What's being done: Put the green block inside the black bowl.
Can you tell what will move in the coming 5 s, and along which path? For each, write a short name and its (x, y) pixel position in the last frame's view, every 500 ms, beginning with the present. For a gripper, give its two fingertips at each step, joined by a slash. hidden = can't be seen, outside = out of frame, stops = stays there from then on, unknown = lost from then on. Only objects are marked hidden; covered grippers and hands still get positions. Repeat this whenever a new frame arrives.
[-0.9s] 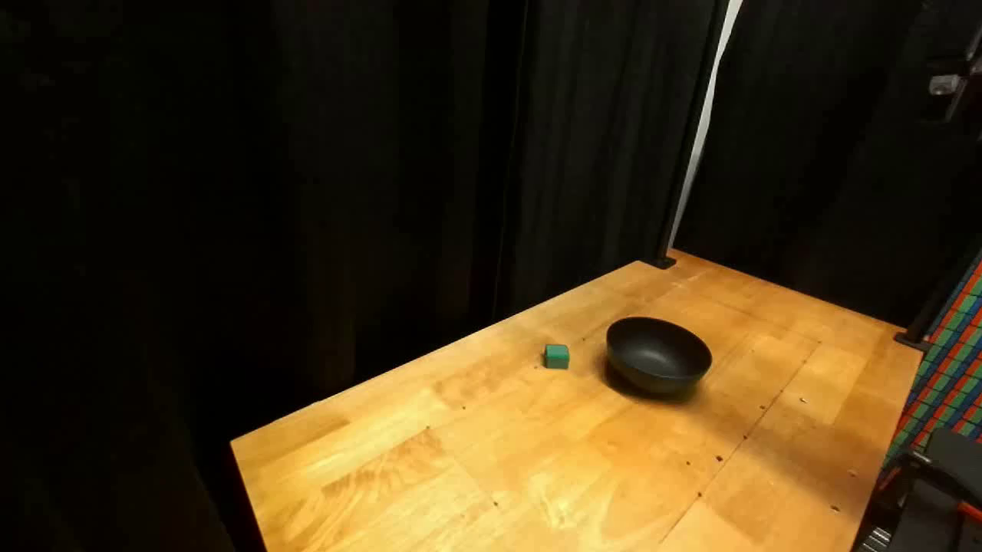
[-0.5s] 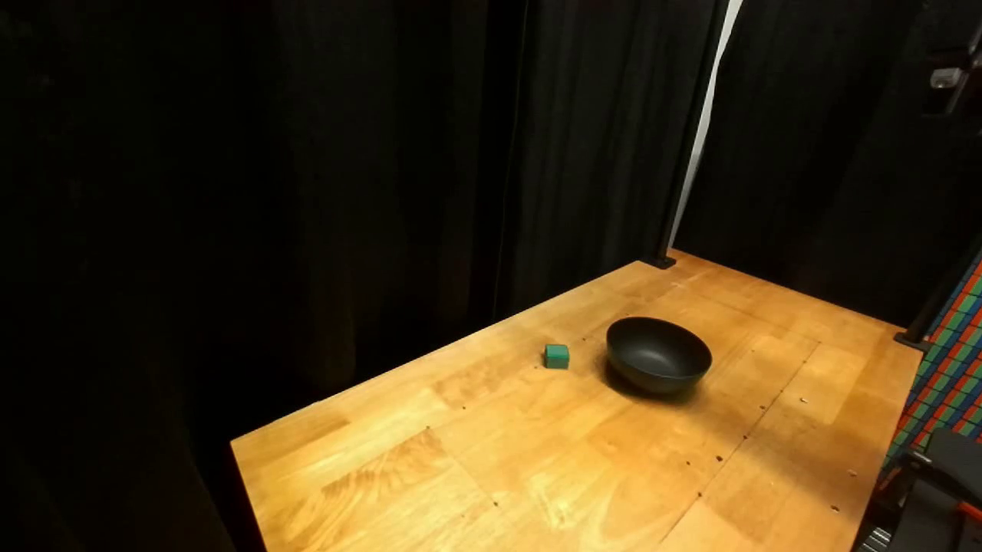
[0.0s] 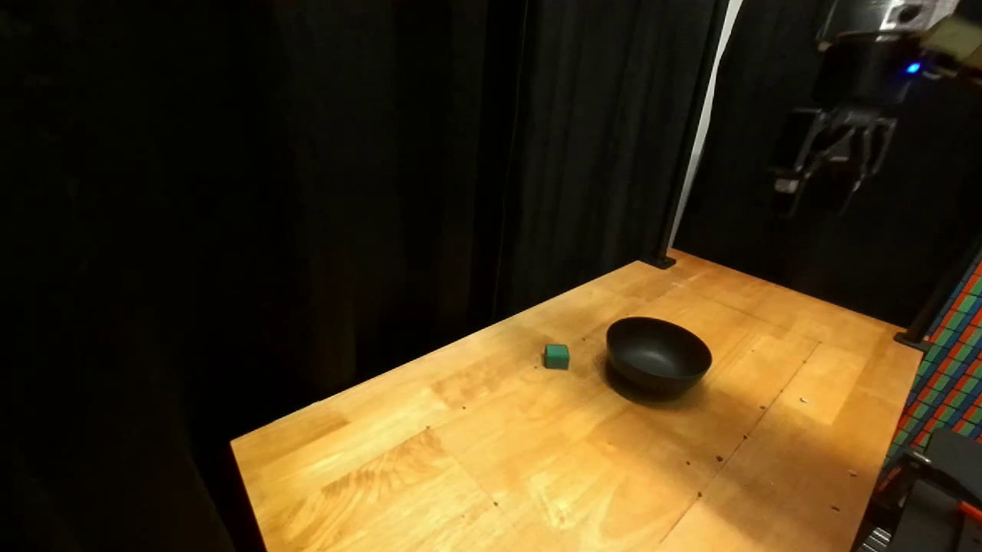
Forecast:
green block: (555, 356) (555, 356) (555, 356) (555, 356) (555, 356) (555, 356) (555, 356) (555, 356) hidden (560, 359) (590, 309)
gripper: (830, 212)/(784, 215) (710, 294)/(658, 303) (650, 345)/(599, 354) (612, 366)/(562, 375) (583, 363)/(533, 371) (594, 330)/(546, 332) (594, 341)/(547, 342) (585, 356)/(538, 356) (573, 358)/(544, 359) (568, 359)/(545, 360) (602, 307)/(578, 308)

